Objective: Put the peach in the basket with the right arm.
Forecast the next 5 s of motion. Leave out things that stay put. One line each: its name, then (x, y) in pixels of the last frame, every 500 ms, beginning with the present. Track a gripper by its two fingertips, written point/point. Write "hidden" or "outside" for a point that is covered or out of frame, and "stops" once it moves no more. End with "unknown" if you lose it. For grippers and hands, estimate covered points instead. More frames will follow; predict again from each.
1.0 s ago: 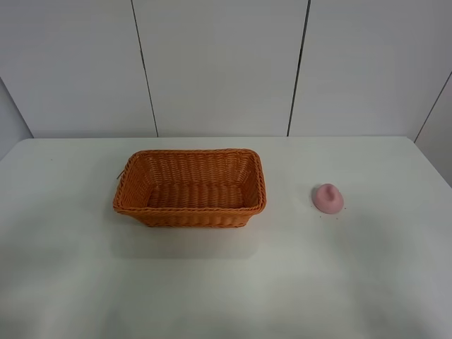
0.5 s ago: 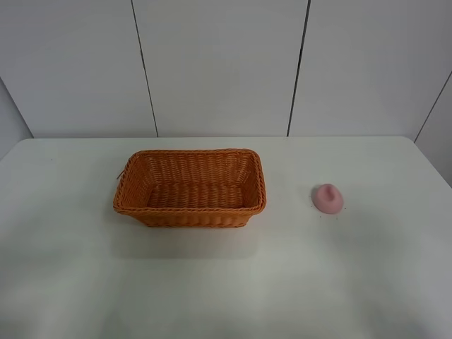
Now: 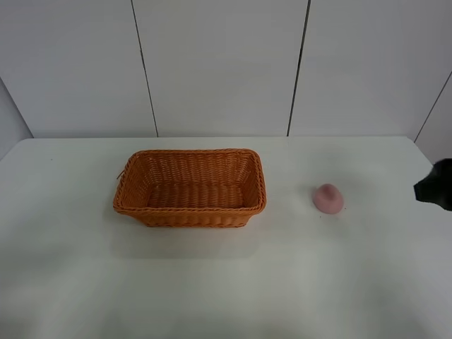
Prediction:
pink peach: (328, 198) (328, 198) (328, 198) (329, 199) (330, 199) (334, 178) (342, 125) (298, 131) (217, 150) (203, 185) (199, 195)
black robot gripper: outside outside (314, 179)/(355, 173) (316, 190)/(350, 186) (320, 202)/(345, 197) (331, 181)/(335, 179) (339, 129)/(343, 126) (295, 135)/(298, 133) (215, 152)/(218, 150) (200, 188)/(203, 186) (182, 167)/(205, 157)

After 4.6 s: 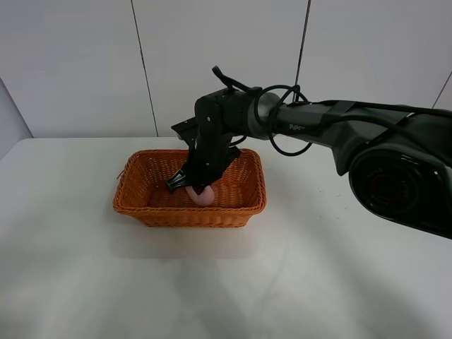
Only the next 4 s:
black robot gripper: (197, 195)/(201, 193) (178, 160)/(206, 148) (183, 134)/(225, 117) (224, 119)/(264, 107) (272, 107)/(314, 99) (320, 94)/(364, 92) (363, 134)/(415, 134) (393, 184)/(451, 185) outside

